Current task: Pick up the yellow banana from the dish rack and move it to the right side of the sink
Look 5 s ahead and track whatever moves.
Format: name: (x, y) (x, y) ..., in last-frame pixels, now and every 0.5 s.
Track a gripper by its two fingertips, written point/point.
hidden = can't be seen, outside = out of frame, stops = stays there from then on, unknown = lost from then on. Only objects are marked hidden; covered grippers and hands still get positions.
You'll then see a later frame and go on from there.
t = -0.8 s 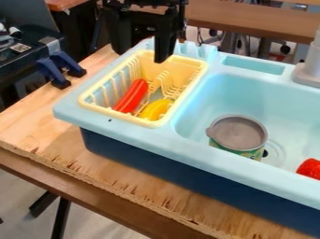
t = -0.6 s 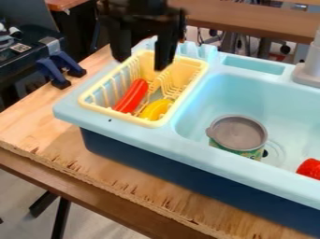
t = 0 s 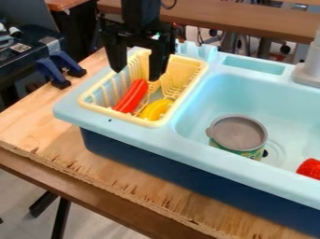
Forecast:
yellow banana: (155, 110) (155, 110) (155, 110) (155, 110) (155, 110) (154, 110) (150, 109) (162, 72) (193, 67) (236, 91) (279, 115)
black robot gripper: (118, 71)/(154, 80) (123, 97)/(155, 105) (123, 101)/(155, 107) (124, 104)/(155, 108) (130, 111)/(161, 114) (132, 117)/(159, 120) (130, 115)/(152, 120) (148, 77)/(171, 84) (179, 71)/(203, 79) (221, 94)/(245, 102) (263, 118)/(287, 125)

